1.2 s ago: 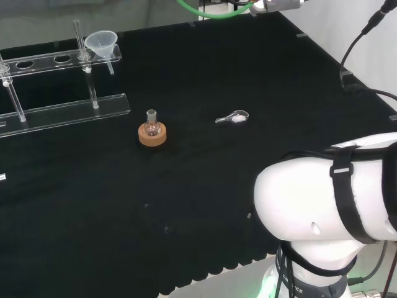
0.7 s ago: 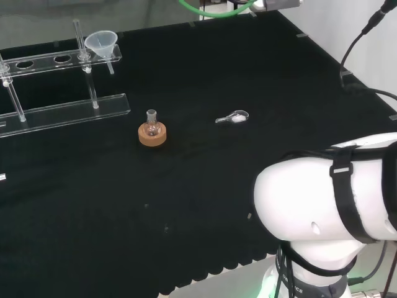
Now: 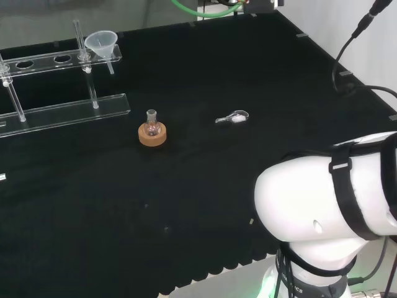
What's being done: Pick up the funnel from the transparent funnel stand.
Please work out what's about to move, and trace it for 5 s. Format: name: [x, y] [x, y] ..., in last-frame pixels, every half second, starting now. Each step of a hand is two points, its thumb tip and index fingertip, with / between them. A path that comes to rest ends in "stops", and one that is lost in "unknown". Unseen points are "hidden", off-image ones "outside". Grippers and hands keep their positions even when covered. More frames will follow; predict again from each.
robot hand: outside outside outside [129, 0]/[173, 17] [101, 2]/[154, 25] [85, 16]/[138, 37] [76, 32]/[123, 47] [68, 43]/[107, 55] [78, 45]/[115, 55] [81, 47]/[115, 56] [76, 51]/[110, 61]

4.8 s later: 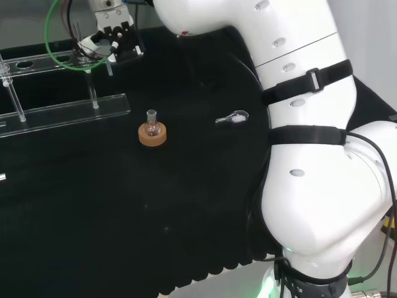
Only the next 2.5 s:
translucent plastic funnel: [102, 48] [97, 50] [105, 52] [112, 53] [112, 34] [113, 15]
robot hand: [78, 49]/[112, 58] [72, 53]/[108, 64] [78, 57]/[115, 69] [83, 60]/[122, 73] [88, 42]/[128, 59] [93, 23]/[135, 45]

